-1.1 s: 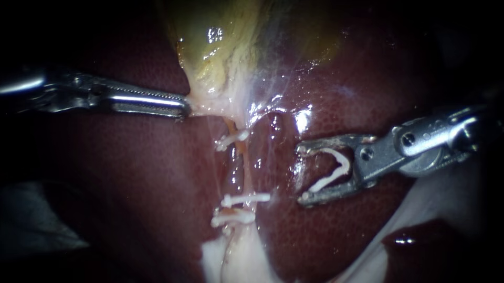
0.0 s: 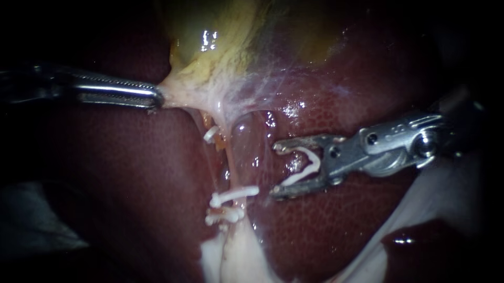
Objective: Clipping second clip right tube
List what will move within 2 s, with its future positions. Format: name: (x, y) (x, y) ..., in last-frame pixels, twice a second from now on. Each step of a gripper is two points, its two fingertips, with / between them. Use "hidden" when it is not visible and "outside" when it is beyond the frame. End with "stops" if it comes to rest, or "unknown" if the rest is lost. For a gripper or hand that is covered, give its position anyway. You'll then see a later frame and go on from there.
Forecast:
white surgical clip: (302, 165) (265, 169) (237, 186) (228, 200) (226, 200)
right gripper: (275, 147)/(272, 193) (243, 156)/(235, 192) (214, 175)/(209, 207) (199, 189)/(200, 225) (197, 200)/(198, 214)

